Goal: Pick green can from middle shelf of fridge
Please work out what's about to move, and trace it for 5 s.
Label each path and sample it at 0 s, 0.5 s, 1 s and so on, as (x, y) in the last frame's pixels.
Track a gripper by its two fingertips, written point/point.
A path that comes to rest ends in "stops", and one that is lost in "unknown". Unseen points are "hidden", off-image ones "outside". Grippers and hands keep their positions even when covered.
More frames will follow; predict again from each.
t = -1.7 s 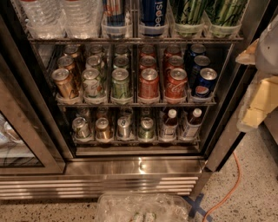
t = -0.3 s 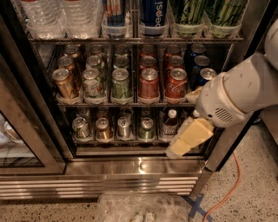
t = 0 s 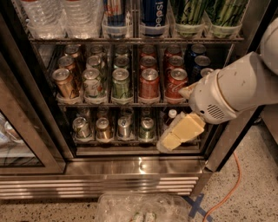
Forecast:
robot gripper: (159, 149)/(179, 91) (148, 148)/(172, 92) (119, 154)/(156, 105) (87, 160)/(138, 120) (79, 148)/(136, 116) (79, 145)/(137, 116) (79, 136)/(136, 113) (79, 125)/(135, 108) (81, 116)/(136, 102) (84, 113)/(132, 102) (87, 110)/(127, 101)

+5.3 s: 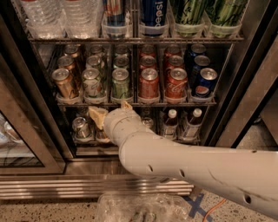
robot gripper: (89, 108)/(124, 101) (91, 103)/(124, 94) (92, 99)/(125, 89) (95, 96)/(127, 86) (100, 93)/(131, 85) (101, 91)/(131, 84) (99, 87)/(130, 81) (100, 86)/(131, 81) (102, 86)/(131, 82) (104, 86)/(131, 81) (107, 85)/(131, 81)

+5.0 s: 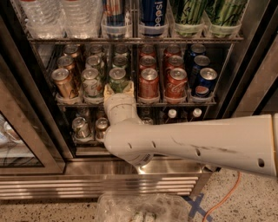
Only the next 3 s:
green soda can: (119, 83) (120, 77) (122, 72) (123, 70) (120, 74) (137, 79) (141, 83)
second green soda can: (121, 69) (121, 69) (122, 69) hidden (121, 73) (121, 81) (120, 84)
third green soda can: (122, 59) (122, 59) (122, 59) (122, 58) (123, 60) (122, 68) (121, 70)
red soda can: (149, 84) (149, 84) (149, 84) (149, 84) (149, 84) (155, 84) (156, 84)
robot gripper: (107, 85)/(131, 81) (108, 79)/(133, 76) (109, 73)/(135, 70) (109, 71)/(135, 69) (107, 75)/(132, 74) (125, 84)/(150, 79) (126, 90)/(155, 80)

